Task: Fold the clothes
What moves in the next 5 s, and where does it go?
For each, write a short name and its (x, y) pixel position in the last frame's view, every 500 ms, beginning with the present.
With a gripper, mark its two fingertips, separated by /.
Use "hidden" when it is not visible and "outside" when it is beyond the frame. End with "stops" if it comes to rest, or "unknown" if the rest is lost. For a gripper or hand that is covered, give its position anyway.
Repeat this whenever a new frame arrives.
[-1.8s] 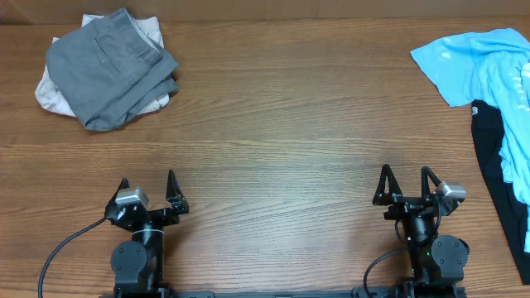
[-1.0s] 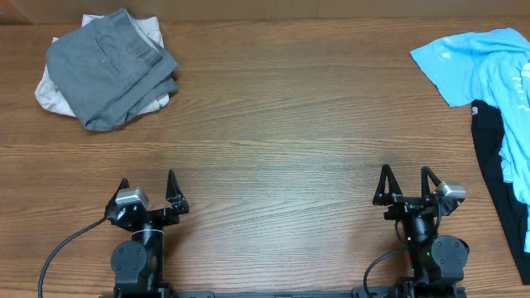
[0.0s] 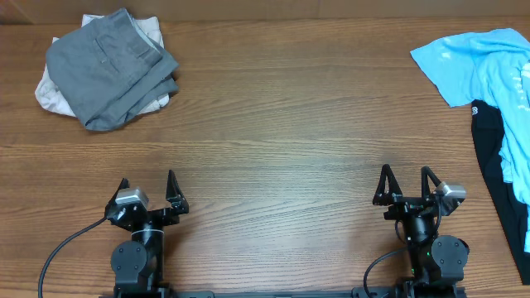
robot's right gripper: (385, 166)/(423, 169) (385, 166)/(423, 169) (385, 166)/(423, 169) (385, 166)/(423, 169) (381, 167)/(414, 168) (364, 176)/(382, 173) (360, 186)/(378, 168) (381, 182)/(412, 157) (427, 76)/(470, 94) (430, 69)/(472, 80) (434, 91)/(471, 100)

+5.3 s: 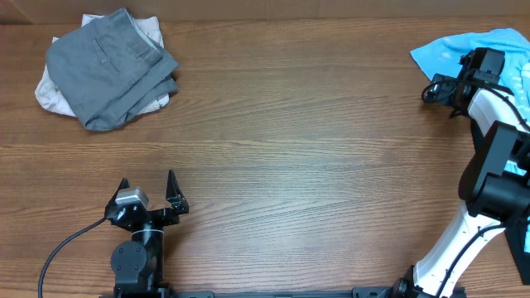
light blue t-shirt: (495, 89) (495, 89) (500, 92) (502, 100) (468, 139) (390, 150) (357, 154) (348, 155) stops
robot's right gripper: (434, 91)/(470, 101) (435, 92)/(458, 99) (448, 96)/(448, 97) (448, 62)/(448, 62) (342, 74)/(342, 74) (237, 107)/(237, 107) (215, 124)/(240, 116) (331, 97)/(378, 107) (382, 151)/(427, 178) (405, 172)/(433, 211) (398, 189)/(421, 225)

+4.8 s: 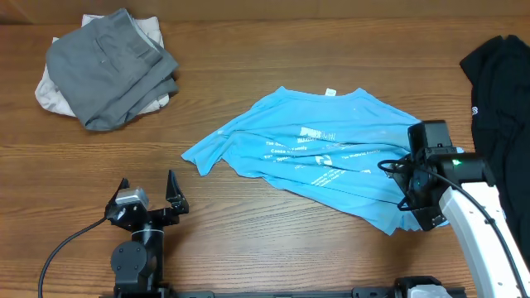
robot's right gripper: (398, 179)/(424, 216) (389, 190)/(407, 217) (388, 194)/(405, 218) (391, 202)/(401, 215) (400, 210)/(400, 210) (416, 182)/(416, 182) (426, 165)/(426, 166) (428, 168)/(429, 169) (416, 158)/(435, 175) (417, 170)/(451, 202) (405, 180)/(438, 215)

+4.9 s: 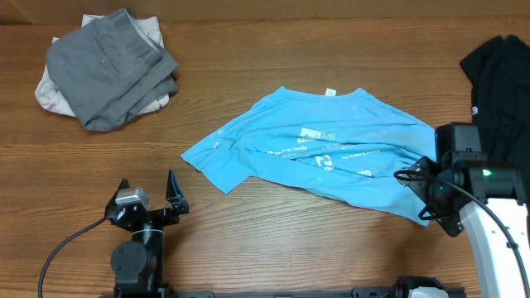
robot's left gripper: (128, 180)/(170, 171) (128, 180)/(170, 171) (147, 166)/(190, 171) (159, 153)/(202, 162) (181, 172)/(217, 166) (189, 170)/(227, 166) (191, 183)/(227, 173) (212, 172)/(220, 168) (224, 165)/(232, 161) stops
robot's right gripper: (410, 183)/(445, 218) (396, 185)/(427, 219) (386, 195)/(415, 228) (384, 195)/(414, 228) (381, 192)/(410, 225) (381, 192)/(410, 225) (382, 196)/(410, 230) (378, 203)/(403, 238) (390, 200)/(408, 237) (407, 202)/(420, 238) (409, 208)/(417, 230)

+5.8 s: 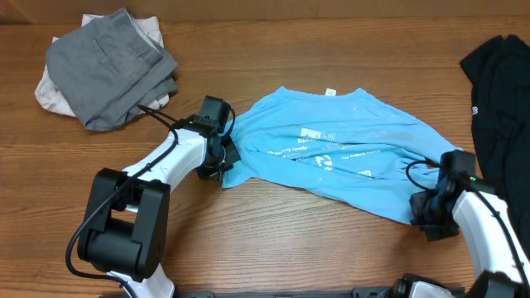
light blue t-shirt: (344, 152) (339, 155) (326, 175) (280, 212) (293, 207) (325, 164) (333, 152) (319, 174) (321, 150) (323, 81) (310, 55)
robot's left gripper: (226, 167)/(226, 167) (211, 172)/(212, 172) (178, 174)/(178, 174) (116, 201)/(116, 201) (137, 158)/(137, 158) (191, 86)/(191, 86) (178, 79)/(179, 79) (169, 110)/(170, 110) (186, 53)/(186, 53) outside (140, 50)/(140, 50)
robot's right gripper: (420, 224)/(420, 224) (443, 206)/(443, 206) (481, 191)/(481, 191) (503, 190)/(503, 190) (499, 170)/(499, 170) (528, 105)/(528, 106) (526, 111)/(526, 111) (512, 148)/(512, 148) (503, 79)/(503, 79) outside (487, 68)/(487, 69)

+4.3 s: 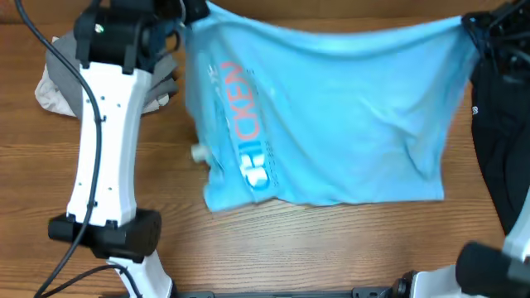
light blue t-shirt: (323, 114) (323, 31) (290, 89) (298, 109) (302, 128) (302, 133) (302, 137) (300, 138) (300, 138) (299, 139) (296, 141)
robot's left gripper: outside (103, 1)/(103, 1) (170, 106)/(170, 106) (189, 169)/(189, 169) (218, 212)/(218, 212) (206, 215)/(222, 215) (192, 185)/(228, 184) (205, 182)/(205, 182) (205, 191)/(205, 191) (198, 204)/(198, 204) (188, 206)/(188, 206)
robot's right gripper: (469, 14)/(469, 14) (528, 34)/(528, 34) (438, 112)/(439, 112) (426, 160)/(426, 160) (451, 182)/(451, 183) (435, 166)/(467, 201) (416, 147)/(449, 177) (426, 157)/(435, 166) (422, 160)/(426, 165) (421, 161)/(422, 162) (416, 155)/(417, 157)

